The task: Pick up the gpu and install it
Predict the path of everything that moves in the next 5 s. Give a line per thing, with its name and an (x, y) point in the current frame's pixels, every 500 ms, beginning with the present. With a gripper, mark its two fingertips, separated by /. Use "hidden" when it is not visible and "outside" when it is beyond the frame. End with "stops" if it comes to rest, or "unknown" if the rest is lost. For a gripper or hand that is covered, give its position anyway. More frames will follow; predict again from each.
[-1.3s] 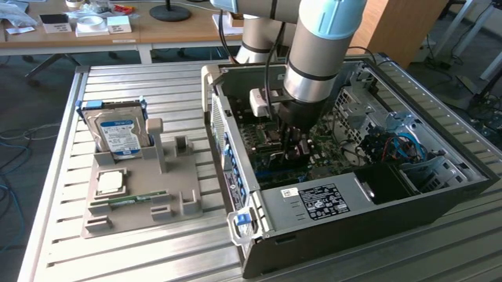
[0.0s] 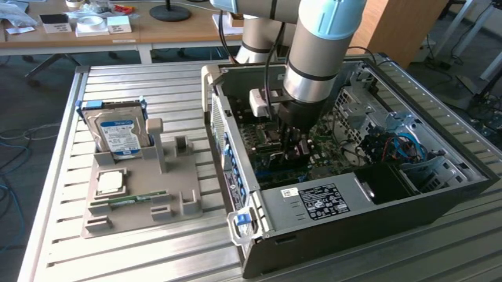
gripper: (283, 156)/(285, 162) (283, 156)/(285, 162) (282, 154)/(286, 164) (282, 153)/(286, 165) (282, 152)/(287, 163) (283, 147)/(288, 159) (285, 142)/(290, 154) (287, 135)/(292, 147) (288, 131)/(293, 143) stops

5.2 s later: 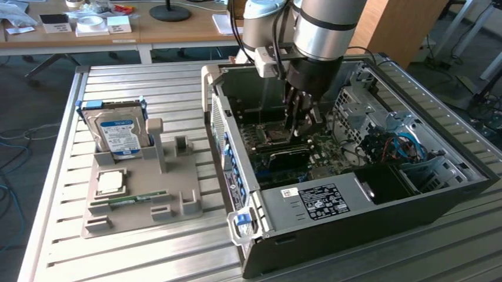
gripper: (289, 129)/(294, 141) (288, 128)/(294, 142) (287, 125)/(296, 144) (286, 120)/(298, 146) (286, 117)/(300, 148) (286, 117)/(299, 148) (286, 121)/(298, 146) (288, 126)/(295, 143) (289, 129)/(294, 141) (290, 134)/(292, 137) (291, 135)/(291, 135)

